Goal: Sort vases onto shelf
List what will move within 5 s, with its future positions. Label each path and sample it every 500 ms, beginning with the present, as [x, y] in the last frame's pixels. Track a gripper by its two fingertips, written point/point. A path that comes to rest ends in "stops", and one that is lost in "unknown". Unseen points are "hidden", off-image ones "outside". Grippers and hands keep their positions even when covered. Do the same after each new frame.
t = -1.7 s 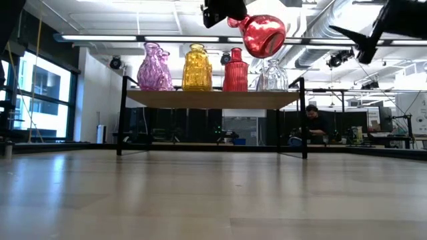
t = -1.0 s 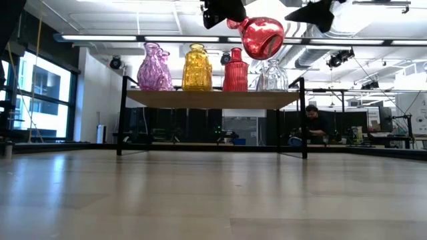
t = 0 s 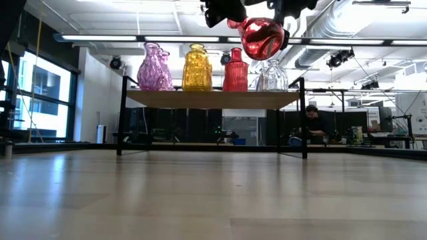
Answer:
round red glass vase: [258, 37] [258, 38] [258, 39] [257, 40] [254, 41] [254, 40] [254, 41] [258, 43] [257, 44] [249, 40] [246, 42]
robot's left gripper: [243, 20]/[243, 18] [242, 21]/[242, 20] [242, 24]/[242, 23] [246, 24]/[246, 23] [247, 20]/[247, 19] [245, 20]/[246, 19] [245, 23]/[246, 19] [242, 19]/[245, 11] [225, 7]/outside outside outside
robot's right gripper: [245, 6]/[244, 40] [242, 17]/[242, 41] [242, 22]/[242, 35] [242, 21]/[243, 39] [238, 24]/[239, 35] [238, 24]/[239, 35] [238, 24]/[239, 35] [243, 32]/[243, 41] [241, 30]/[241, 39] [234, 27]/[238, 33] [238, 20]/[244, 26]

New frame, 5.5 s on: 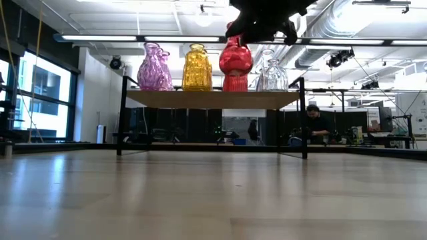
round red glass vase: [236, 52] [236, 63] [237, 69] stops
robot's left gripper: outside outside outside outside outside outside outside outside outside [125, 0]/outside [123, 40]/[118, 29]
robot's right gripper: [228, 36]/[235, 39] [229, 48]/[236, 51] [229, 54]/[236, 56] [231, 56]/[238, 58] [230, 59]/[236, 61] [228, 59]/[238, 63] stops

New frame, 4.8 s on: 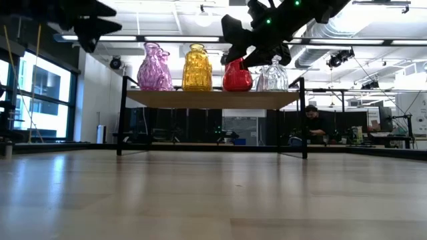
robot's left gripper: [122, 28]/[117, 16] [119, 70]/[115, 60] [114, 99]/[111, 90] stops
robot's right gripper: [227, 61]/[238, 65] [227, 61]/[239, 66] [226, 59]/[238, 63] [225, 58]/[237, 63] [225, 59]/[237, 63] [224, 60]/[237, 65] [222, 58]/[236, 65] [222, 55]/[238, 62] [226, 55]/[242, 62] [229, 51]/[246, 58] [227, 43]/[244, 53]

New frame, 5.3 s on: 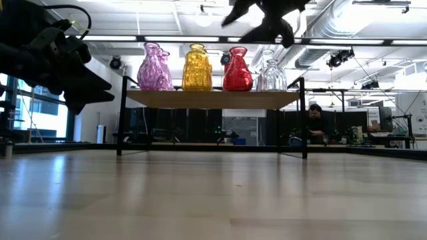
robot's right gripper: [224, 28]/[239, 41] outside outside outside outside/[331, 6] [348, 20]/[332, 37] [343, 51]/[330, 66] stops

